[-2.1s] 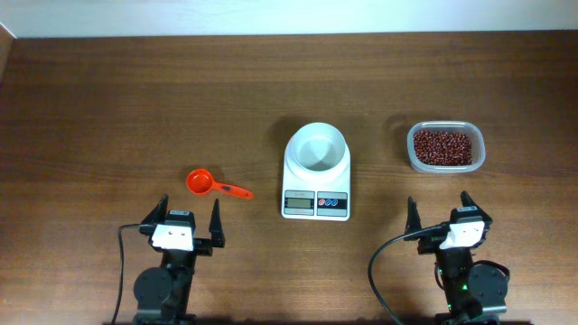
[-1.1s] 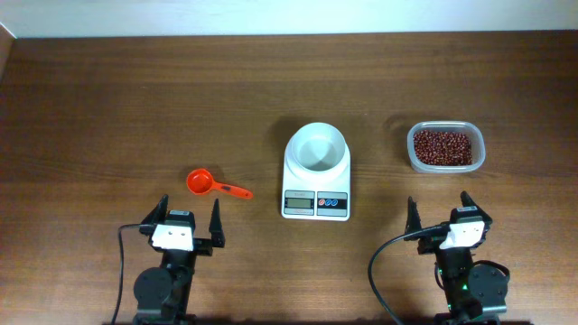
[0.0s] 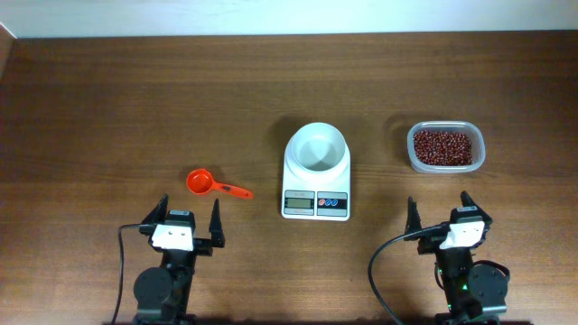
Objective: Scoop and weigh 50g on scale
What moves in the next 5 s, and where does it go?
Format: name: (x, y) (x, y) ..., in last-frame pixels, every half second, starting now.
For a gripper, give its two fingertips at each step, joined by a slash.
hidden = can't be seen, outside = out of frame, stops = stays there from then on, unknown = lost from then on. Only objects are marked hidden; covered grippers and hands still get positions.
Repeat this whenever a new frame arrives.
robot's left gripper: (168, 195)/(216, 200) (168, 195)/(216, 200) (168, 195)/(216, 200) (164, 195)/(213, 198) (164, 199)/(214, 204) (158, 191)/(210, 194) (178, 184)/(226, 191) (202, 193)/(245, 207) (180, 210)/(224, 205) (166, 210)/(209, 192) (160, 222)/(201, 198)

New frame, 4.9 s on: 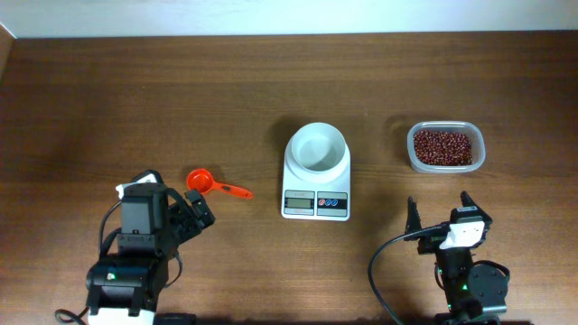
orange measuring scoop: (215, 185) (215, 185) (215, 185) (215, 185) (215, 185) (214, 190) (212, 197) (212, 200) (211, 204) stops
robot's left gripper: (160, 221)/(202, 198) (162, 224)/(203, 199) (169, 230)/(207, 203) (176, 230)/(204, 204) (190, 205)/(203, 188) (197, 193)/(197, 193) (191, 192)/(191, 192) (192, 196)/(192, 196) (193, 204)/(193, 204) (187, 202)/(187, 202) (187, 205)/(187, 205)

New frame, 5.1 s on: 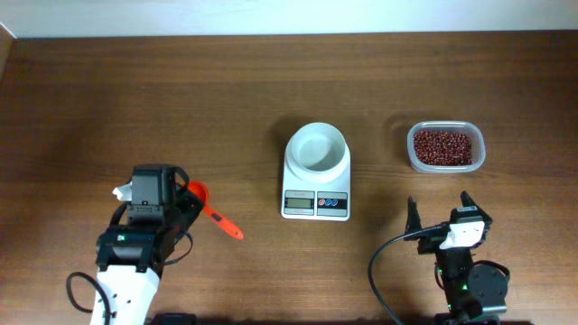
orange measuring scoop: (208, 208) (216, 224) (209, 224) (209, 229) (209, 232) (208, 235) (208, 237) (209, 238) (214, 239) (230, 240) (232, 235)
robot's left gripper: (187, 205)/(187, 205) (197, 220)/(197, 220) (189, 223)/(189, 223) (189, 227)/(189, 227) (188, 235)/(188, 235) (187, 239)/(187, 239) (187, 242)/(187, 242) (189, 242)/(189, 242) (195, 246)/(195, 246) (211, 241)/(211, 241) (213, 233)/(213, 233)

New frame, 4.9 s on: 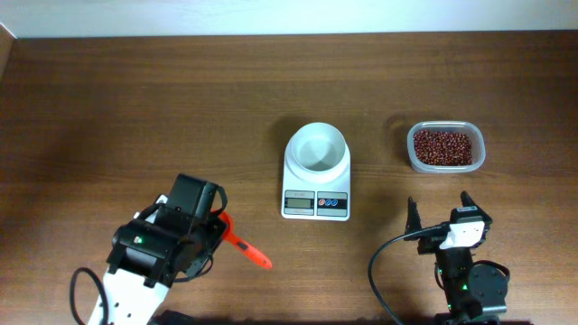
orange measuring scoop: (231, 237) (237, 225) (240, 215) (240, 211) (240, 206) (240, 204) (241, 197) (242, 194) (246, 197) (250, 200) (251, 200)
robot's left gripper: (211, 238)/(211, 238) (217, 228)/(217, 228) (220, 222)/(220, 222) (222, 218)/(222, 218) (222, 217)/(222, 217) (221, 211)/(221, 211) (221, 206)/(221, 206) (223, 198)/(223, 198) (228, 204)/(228, 204) (233, 206)/(233, 206) (234, 207)/(234, 207)
robot's right gripper: (411, 198)/(460, 193) (411, 198)/(461, 193) (411, 198)/(461, 193) (411, 198)/(461, 193) (411, 198)/(461, 193) (411, 198)/(461, 193) (411, 198)/(460, 193) (408, 198)/(454, 193) (366, 236)/(376, 224) (365, 234)/(372, 230) (353, 228)/(361, 232)

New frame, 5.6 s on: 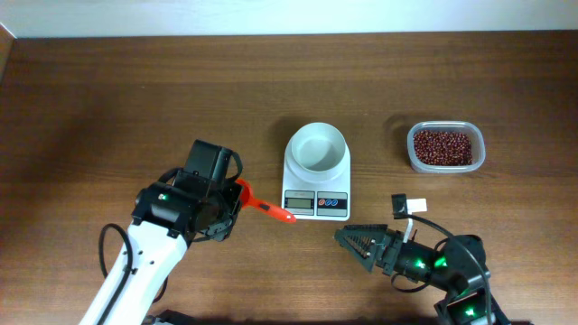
orange measuring scoop: (252, 200) (262, 208) (273, 215) (284, 222) (286, 224) (288, 226) (290, 228) (303, 237) (323, 239) (340, 227) (362, 206)
robot's left gripper: (235, 207)/(235, 207) (236, 208)/(236, 208) (248, 214)/(248, 214) (264, 226)/(264, 226) (268, 229)/(268, 229) (268, 229)/(268, 229) (265, 235)/(269, 226) (256, 246)/(267, 224) (252, 246)/(265, 219) (253, 245)/(266, 218) (261, 234)/(266, 224)
robot's right gripper: (337, 234)/(344, 228) (315, 235)/(327, 234) (296, 230)/(306, 226) (292, 228)/(300, 225) (294, 227)/(299, 226) (294, 229)/(296, 229) (295, 232)/(295, 232) (306, 238)/(306, 238) (334, 239)/(334, 239) (340, 245)/(340, 245) (378, 220)/(379, 220)

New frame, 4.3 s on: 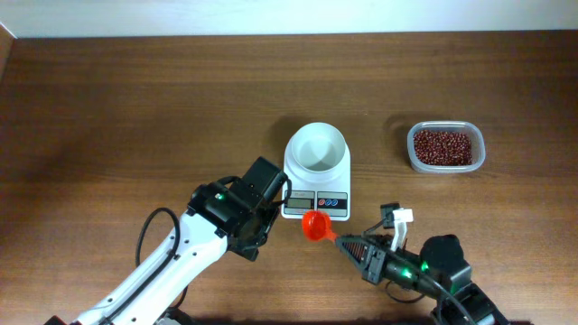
orange measuring scoop: (331, 236) (353, 215) (375, 194) (399, 176) (415, 173) (418, 183) (427, 189) (441, 189) stops
robot's left gripper: (252, 246)/(266, 219) (255, 241)/(267, 216) (269, 224)/(269, 224) (298, 214)/(298, 214) (304, 209)/(304, 209) (313, 205)/(313, 205) (317, 203)/(317, 203) (320, 202)/(320, 202) stops
robot's right gripper: (339, 240)/(339, 240) (359, 241)/(360, 241) (388, 205)/(388, 205) (405, 187)/(406, 187) (419, 190)/(419, 190) (422, 196)/(422, 196) (432, 199)/(432, 199) (441, 198)/(442, 198) stops

